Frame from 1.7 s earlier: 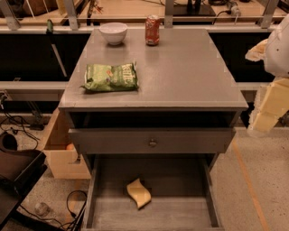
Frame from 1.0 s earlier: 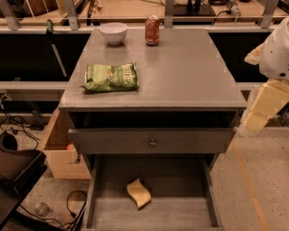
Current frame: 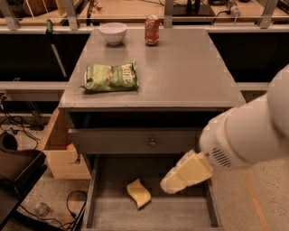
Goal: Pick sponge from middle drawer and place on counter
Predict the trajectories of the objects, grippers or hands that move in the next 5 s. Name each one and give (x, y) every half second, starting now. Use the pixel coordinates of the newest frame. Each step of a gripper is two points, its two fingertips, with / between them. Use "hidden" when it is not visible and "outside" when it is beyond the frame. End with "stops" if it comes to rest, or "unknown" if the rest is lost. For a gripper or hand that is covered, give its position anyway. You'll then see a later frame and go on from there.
robot gripper: (165, 187)/(201, 139) (154, 193)/(190, 139) (142, 202)/(182, 150) (147, 224)/(182, 177) (147, 219)/(179, 180) (145, 207)/(175, 174) (143, 206)/(174, 173) (138, 204)/(169, 173) (133, 202)/(162, 172) (132, 205)/(159, 175) (128, 209)/(154, 180)

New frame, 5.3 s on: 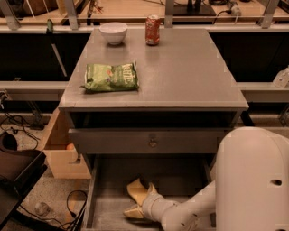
yellow sponge: (139, 194) (136, 195) (134, 196) (135, 195) (136, 193) (156, 180) (181, 170) (191, 169) (195, 164) (197, 160) (202, 153)
robot gripper: (124, 213)/(150, 184) (128, 206)/(144, 188) (131, 202)/(139, 191) (131, 201)/(139, 191) (133, 199)/(141, 189) (154, 186)/(162, 176) (178, 174)/(187, 166) (189, 176)/(198, 165) (194, 171)/(202, 159) (196, 168)/(204, 155) (201, 162)/(210, 148)

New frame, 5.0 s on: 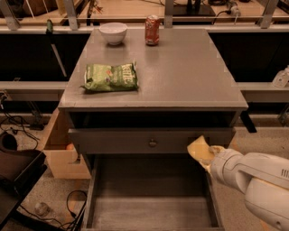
yellow sponge: (202, 153) (218, 124) (234, 96) (246, 75) (249, 68) (251, 64) (250, 66) (236, 65) (222, 64) (210, 63) (200, 62)
robot gripper: (201, 162)/(210, 148) (218, 128)/(223, 115) (236, 95)/(235, 81) (249, 70)/(245, 57) (253, 60)/(247, 51) (255, 55)/(248, 48) (254, 59)/(247, 53) (240, 57)/(234, 52) (227, 56)/(221, 51) (213, 55)/(209, 51) (201, 57)/(199, 51)

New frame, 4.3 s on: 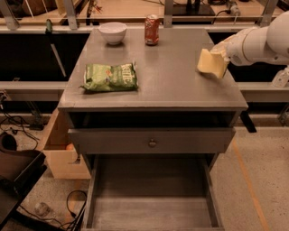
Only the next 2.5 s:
yellow sponge: (213, 64) (204, 63) (194, 62) (188, 61) (193, 60) (199, 59)
robot gripper: (218, 55)/(212, 51) (205, 56)/(202, 51) (193, 58)/(193, 52) (183, 58)/(187, 52) (177, 68)/(193, 44) (173, 78)/(200, 37)

